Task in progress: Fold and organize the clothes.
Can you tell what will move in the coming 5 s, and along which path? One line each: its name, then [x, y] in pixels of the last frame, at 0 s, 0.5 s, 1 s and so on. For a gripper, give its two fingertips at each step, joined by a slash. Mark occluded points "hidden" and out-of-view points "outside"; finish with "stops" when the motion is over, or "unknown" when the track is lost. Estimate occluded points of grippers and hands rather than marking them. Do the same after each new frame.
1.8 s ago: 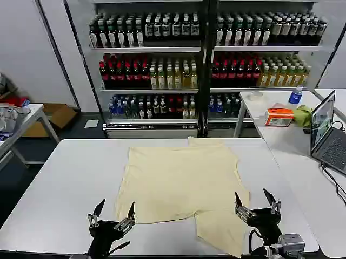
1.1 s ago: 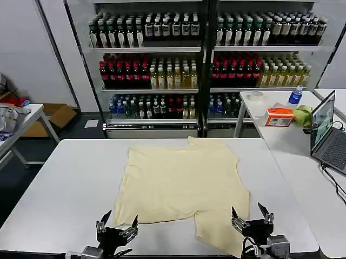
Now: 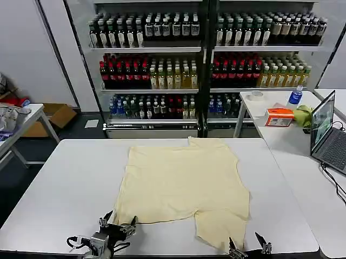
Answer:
pale yellow T-shirt: [185, 187] [185, 187] [185, 187] [185, 188] [183, 187] [181, 184] [179, 180] [179, 176] stops
robot's left gripper: [122, 215]/[129, 217] [127, 220]/[128, 221] [131, 220]/[132, 220] [129, 214]/[130, 214] [122, 208]/[122, 208] [120, 206]/[120, 206] [119, 203]/[119, 203] [118, 192]/[118, 193] [120, 186]/[121, 187] [116, 179]/[131, 189] [110, 183]/[127, 191]
robot's right gripper: [229, 240]/[247, 237] [232, 248]/[232, 248] [228, 248]/[228, 248] [234, 234]/[234, 234] [241, 217]/[241, 217] [238, 198]/[238, 198] [232, 183]/[232, 183] [228, 174]/[228, 174] [224, 168]/[224, 168] [211, 168]/[228, 161] [216, 171]/[234, 165]

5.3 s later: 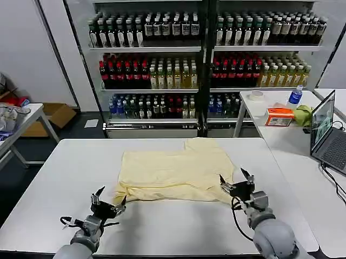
pale yellow T-shirt: [178, 174] [178, 174] [178, 175] [178, 175] [180, 179] [183, 185] [187, 189] [191, 192] stops
robot's left gripper: [107, 190]/[125, 197] [105, 198]/[123, 203] [116, 200]/[116, 200] [115, 200]/[115, 200] [116, 201]/[116, 201] [113, 208]/[113, 208] [108, 230]/[108, 230] [96, 230]/[118, 234] [90, 211]/[112, 214] [94, 186]/[114, 188] [109, 168]/[127, 170]
robot's right gripper: [225, 179]/[243, 174] [231, 192]/[250, 189] [230, 201]/[230, 201] [229, 204]/[229, 204] [233, 204]/[233, 204] [241, 210]/[241, 210] [247, 220]/[247, 220] [245, 223]/[265, 218] [247, 191]/[268, 188] [232, 164]/[251, 162] [220, 150]/[237, 148]

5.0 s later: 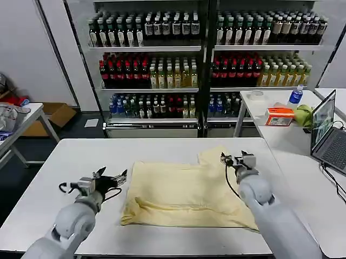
pale yellow T-shirt: [192, 193] [192, 193] [192, 193] [191, 193] [189, 191] [187, 190] [188, 189] [190, 192] [191, 199] [192, 202] [192, 202]
robot's left gripper: [109, 168]/[127, 170] [123, 159]/[140, 161] [130, 159]/[146, 162] [141, 163]/[142, 163] [140, 168]/[141, 168] [138, 164]/[138, 164] [134, 161]/[134, 161] [131, 168]/[132, 168] [132, 183]/[132, 183] [124, 197]/[141, 201] [120, 201]/[138, 204]
robot's right gripper: [220, 150]/[237, 148] [218, 145]/[233, 144] [216, 149]/[230, 148] [221, 153]/[221, 153] [222, 155]/[222, 155] [219, 148]/[219, 148] [222, 140]/[222, 140] [234, 148]/[234, 148] [240, 166]/[240, 166] [232, 183]/[251, 182] [238, 189]/[257, 188]

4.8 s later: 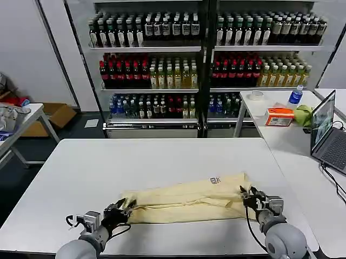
pale yellow T-shirt: [192, 202] [192, 202] [193, 202] [187, 201] [167, 199] [154, 197] [163, 197] [171, 196] [175, 197] stops
robot's left gripper: [122, 200]/[140, 204] [125, 203]/[133, 204] [137, 207]/[137, 207] [133, 203]/[133, 203] [103, 193]/[104, 192] [101, 178]/[102, 178] [138, 172]/[138, 172] [164, 178]/[165, 178] [178, 183]/[179, 183] [175, 178]/[190, 177] [170, 178]/[185, 177]
robot's right gripper: [235, 187]/[254, 186] [241, 193]/[260, 192] [244, 193]/[264, 193] [246, 192]/[266, 193] [248, 190]/[267, 191] [246, 188]/[265, 188] [246, 187]/[265, 188] [245, 187]/[264, 188] [243, 187]/[262, 187] [242, 187]/[262, 187] [240, 186]/[259, 186]

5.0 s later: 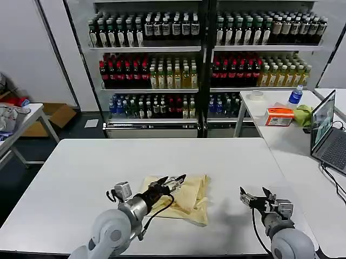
pale yellow T-shirt: [176, 197] [176, 197] [176, 197] [177, 198] [179, 198] [175, 197] [118, 187] [73, 182] [80, 186] [106, 188] [134, 186]
robot's left gripper: [170, 178]/[185, 177] [143, 186]/[158, 184] [138, 194]/[153, 192] [154, 188]/[158, 187] [158, 187]/[159, 186] [156, 184]/[157, 183] [110, 171]/[110, 171] [51, 147]/[51, 147] [104, 182]/[104, 182] [140, 182]/[140, 182] [163, 173]/[180, 174]
robot's right gripper: [240, 186]/[259, 186] [237, 185]/[255, 185] [238, 186]/[257, 186] [240, 187]/[259, 187] [242, 188]/[261, 188] [244, 188]/[263, 188] [239, 183]/[258, 184] [234, 181]/[253, 181] [235, 184]/[255, 184] [235, 184]/[255, 185] [238, 181]/[258, 181]

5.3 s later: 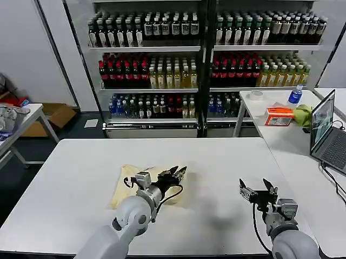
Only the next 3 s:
robot's left gripper: [174, 168]/[190, 169] [158, 162]/[175, 162] [100, 167]/[119, 166] [73, 173]/[95, 171] [66, 175]/[89, 173] [61, 177]/[85, 175] [62, 178]/[86, 176]
robot's right gripper: [239, 178]/[259, 178] [231, 172]/[251, 170] [219, 169]/[239, 166] [217, 167]/[238, 164] [221, 167]/[242, 164] [220, 165]/[241, 162] [219, 161]/[240, 159]

